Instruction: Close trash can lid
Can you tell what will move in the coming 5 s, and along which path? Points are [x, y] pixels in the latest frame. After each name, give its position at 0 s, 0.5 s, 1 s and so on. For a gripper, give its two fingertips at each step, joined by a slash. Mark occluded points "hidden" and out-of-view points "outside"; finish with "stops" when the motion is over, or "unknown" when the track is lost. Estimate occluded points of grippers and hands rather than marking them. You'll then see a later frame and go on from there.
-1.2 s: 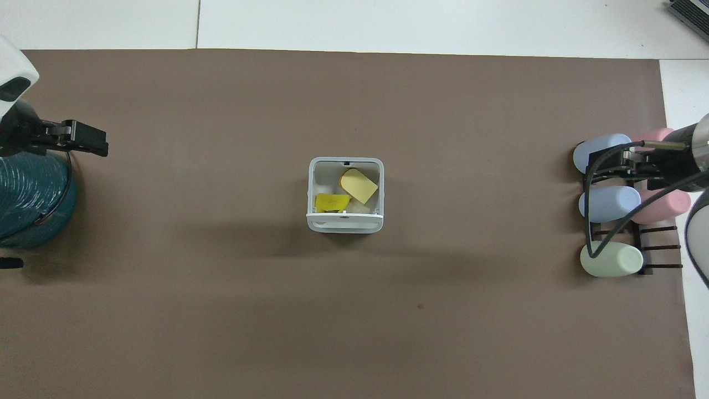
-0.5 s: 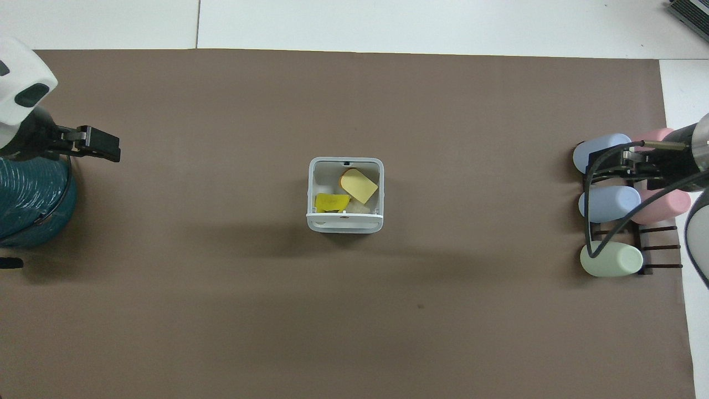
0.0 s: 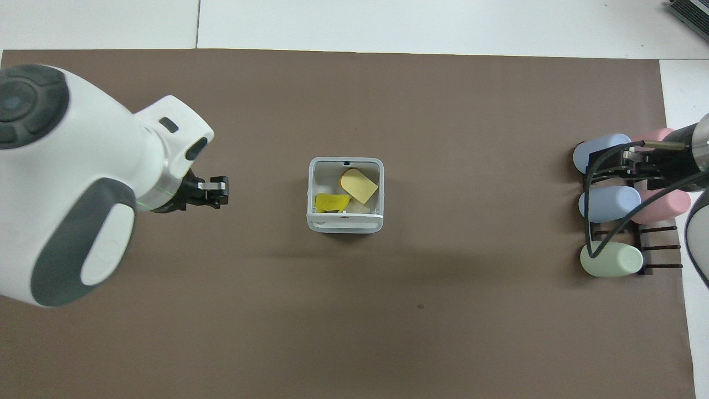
white trash can lid: [346, 221] [346, 221] [346, 218] [346, 209] [346, 198] stops
robot's left gripper: [216, 198]/[182, 201] [299, 240]/[278, 243] [349, 237]/[330, 242] [343, 192]/[332, 196] [333, 173]/[331, 174] [337, 172]/[336, 173] [340, 169]/[339, 170] [337, 163]/[336, 164] [317, 160]/[315, 161] [195, 152]/[186, 154] [122, 151]/[72, 159]

